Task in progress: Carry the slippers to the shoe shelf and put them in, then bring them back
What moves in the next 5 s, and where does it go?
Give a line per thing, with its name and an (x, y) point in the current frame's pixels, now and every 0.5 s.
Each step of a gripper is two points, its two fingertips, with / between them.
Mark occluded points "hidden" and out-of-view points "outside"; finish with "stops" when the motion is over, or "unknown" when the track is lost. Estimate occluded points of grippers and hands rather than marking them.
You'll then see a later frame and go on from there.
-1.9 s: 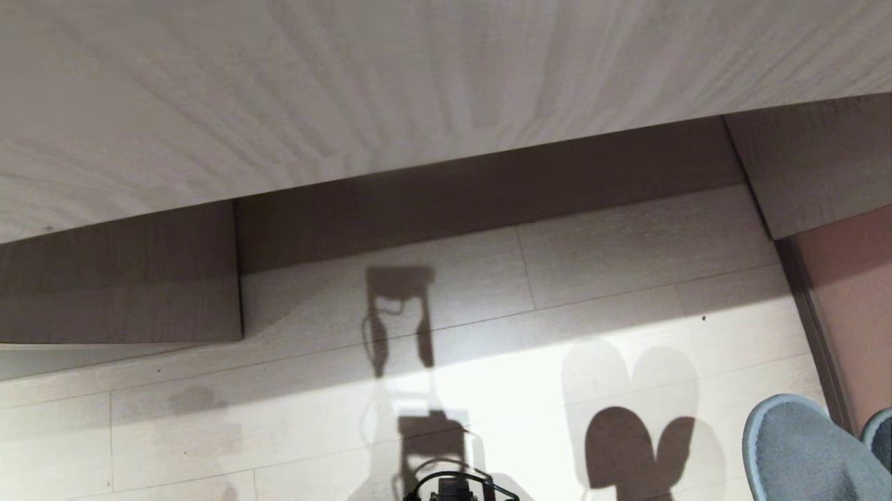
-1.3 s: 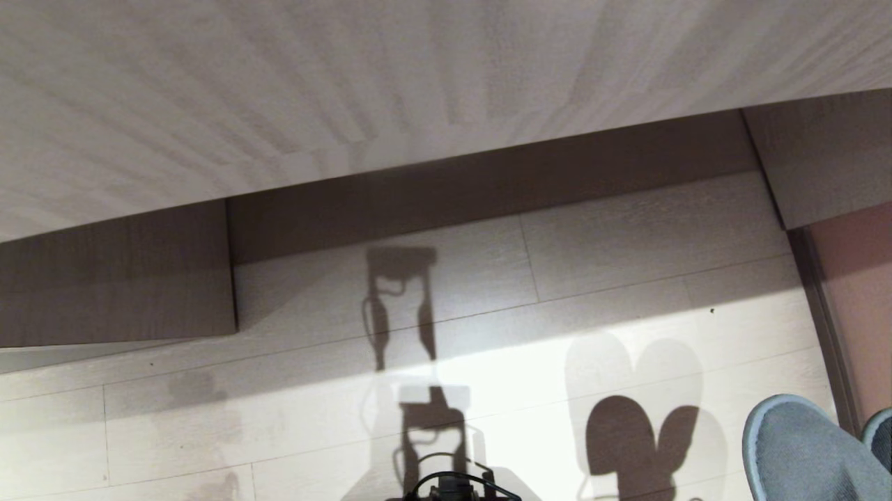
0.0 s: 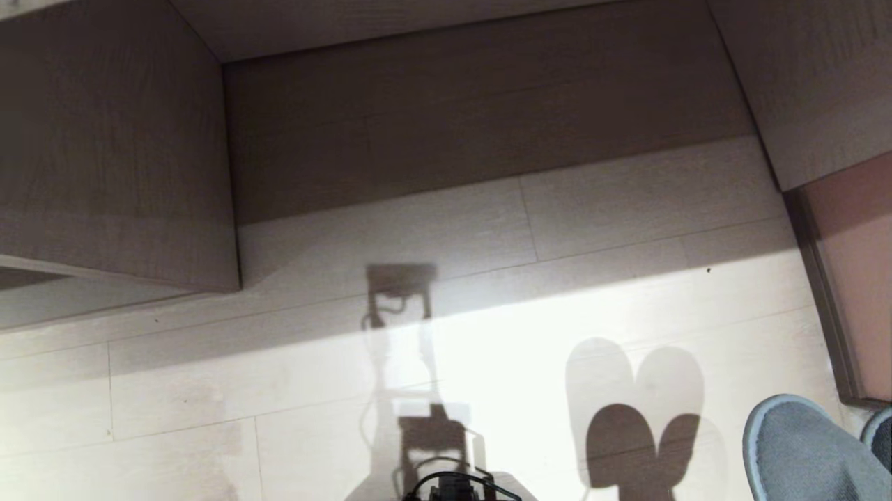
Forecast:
grey slipper: (817, 462) (817, 462) (817, 462) (816, 462) (816, 462) (822, 455) (840, 435) (827, 369) (737, 262) (692, 243) (644, 262)
grey slipper: (881, 443) (881, 443) (881, 443) (881, 443) (881, 443) (882, 428) (886, 383) (876, 320) (805, 232) (758, 220) (718, 264)
robot's right gripper: outside outside outside outside outside outside outside (885, 369)/(888, 369) (754, 225)/(757, 225) (703, 216)/(732, 207) (682, 304)/(727, 287)

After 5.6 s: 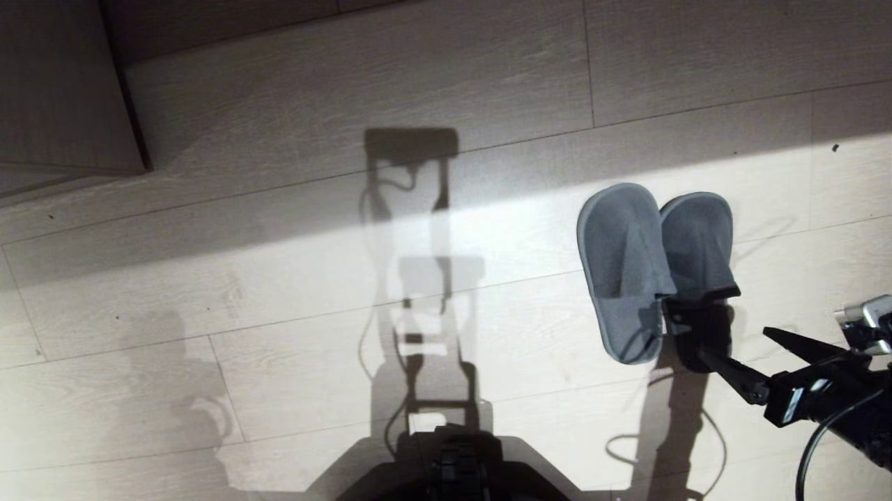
grey slipper: (623, 271) (623, 271) (623, 271) (623, 271) (623, 271) (623, 271) (623, 271) (618, 276) (609, 283) (599, 291) (586, 307)
grey slipper: (697, 281) (697, 281) (697, 281) (697, 281) (697, 281) (697, 281) (697, 281) (690, 285) (678, 291) (666, 300) (648, 315)
robot's right gripper: (712, 355)/(774, 336) (794, 349)/(828, 338) outside outside outside outside outside stops

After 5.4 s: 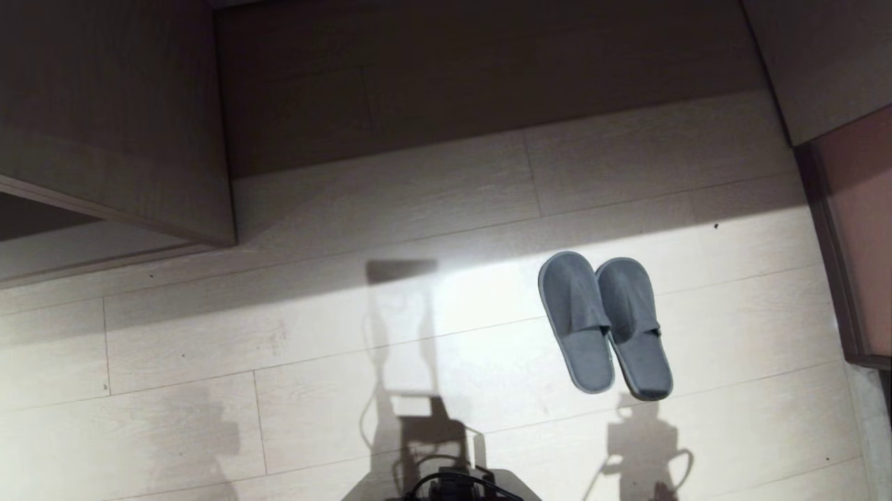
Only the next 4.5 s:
grey slipper: (576, 320) (567, 336) (560, 354) (555, 370) (550, 388) (548, 406) (545, 426) (544, 445) (542, 463) (540, 479)
grey slipper: (634, 327) (621, 343) (612, 359) (605, 376) (599, 393) (595, 412) (591, 430) (588, 450) (585, 468) (581, 482)

